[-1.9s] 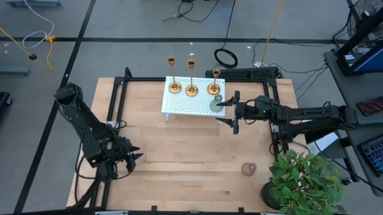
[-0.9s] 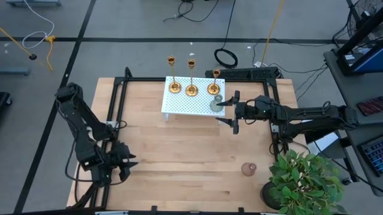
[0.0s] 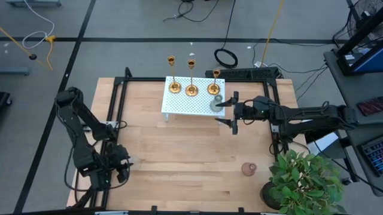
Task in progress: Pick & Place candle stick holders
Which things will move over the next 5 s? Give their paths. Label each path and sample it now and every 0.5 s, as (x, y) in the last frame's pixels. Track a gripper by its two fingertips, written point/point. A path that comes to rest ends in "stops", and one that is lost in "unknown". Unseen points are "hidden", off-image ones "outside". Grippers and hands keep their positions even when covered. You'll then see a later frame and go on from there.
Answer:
clear glass candle holder: (133, 162) (133, 162) (133, 162) (136, 159) (139, 155) (144, 146) (150, 137) stops
robot's left gripper: (131, 157)/(133, 164) (125, 164)/(128, 170) (129, 163)/(133, 168) (130, 157)/(135, 161) (136, 147)/(142, 152) (140, 139)/(145, 142) (144, 135)/(145, 136) (145, 140)/(147, 142) (140, 133)/(146, 136) (140, 134)/(147, 140) (146, 130)/(152, 136)

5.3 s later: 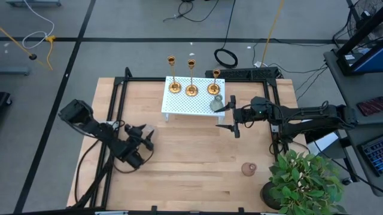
clear glass candle holder: (149, 133) (148, 130) (152, 125) (162, 117) (172, 108) (176, 102) stops
robot's left gripper: (147, 125)/(154, 131) (149, 122)/(154, 126) (153, 124)/(157, 127) (164, 119)/(168, 123) (175, 98)/(179, 102) (179, 92)/(183, 96) (179, 93)/(184, 98) (178, 94)/(183, 99) (176, 93)/(183, 100) (171, 88)/(178, 95) (169, 87)/(176, 95)
robot's right gripper: (216, 124)/(214, 112) (216, 125)/(215, 112) (216, 125)/(215, 112) (216, 124)/(215, 112) (216, 124)/(215, 112) (216, 125)/(215, 112) (216, 125)/(215, 113) (222, 132)/(219, 120) (236, 152)/(229, 141) (248, 166)/(238, 157) (257, 176)/(247, 168)

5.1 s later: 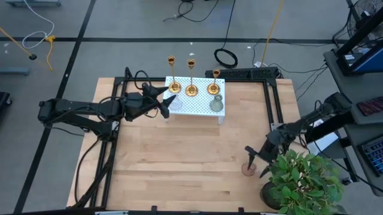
pink glass candle holder: (249, 169) (245, 167) (244, 164) (243, 162) (236, 145) (218, 134) (200, 118) (195, 108) stops
robot's right gripper: (259, 178)/(248, 171) (253, 176)/(244, 168) (248, 172)/(240, 162) (244, 166)/(241, 161) (234, 148)/(233, 143) (219, 135)/(219, 129) (194, 117)/(197, 112) (190, 105)/(193, 101) (191, 104)/(194, 100) stops

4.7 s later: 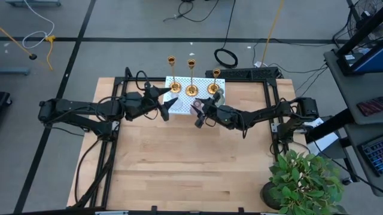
robot's left gripper: (172, 88)/(178, 98) (174, 93)/(179, 104) (182, 110)/(183, 114) (196, 118)/(196, 118) (198, 117)/(198, 117) (198, 113)/(198, 114) (198, 114)/(198, 114) (197, 113)/(197, 113) (196, 110)/(196, 110) (197, 110)/(197, 110) (189, 112)/(189, 112)
robot's right gripper: (191, 104)/(196, 99) (192, 103)/(196, 98) (192, 103)/(196, 98) (192, 103)/(196, 98) (189, 107)/(192, 101) (189, 105)/(192, 98) (188, 105)/(193, 97) (188, 103)/(192, 95) (188, 101)/(193, 92) (191, 99)/(196, 91) (209, 98)/(215, 90)

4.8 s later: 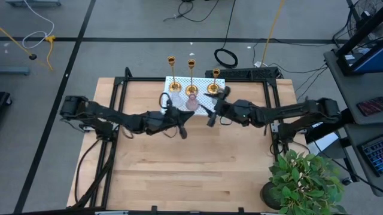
robot's left gripper: (195, 112)/(195, 112) (180, 107)/(180, 107) (178, 105)/(178, 105) (178, 105)/(178, 105) (176, 103)/(176, 103) (165, 101)/(165, 101) (148, 104)/(148, 104) (155, 116)/(155, 116) (151, 114)/(151, 114) (153, 119)/(153, 120) (152, 119)/(152, 120)
robot's right gripper: (199, 103)/(204, 94) (215, 95)/(221, 88) (216, 92)/(223, 85) (213, 95)/(219, 88) (211, 100)/(216, 92) (213, 98)/(218, 91) (224, 114)/(224, 113) (234, 123)/(234, 123) (237, 124)/(237, 124) stops

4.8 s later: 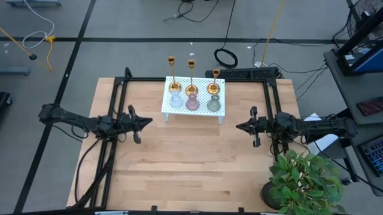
robot's right gripper: (236, 126)/(236, 126) (237, 126)/(237, 126) (237, 126)/(237, 126) (237, 126)/(237, 126) (237, 126)/(237, 126) (238, 125)/(238, 125) (239, 132)/(239, 132) stops

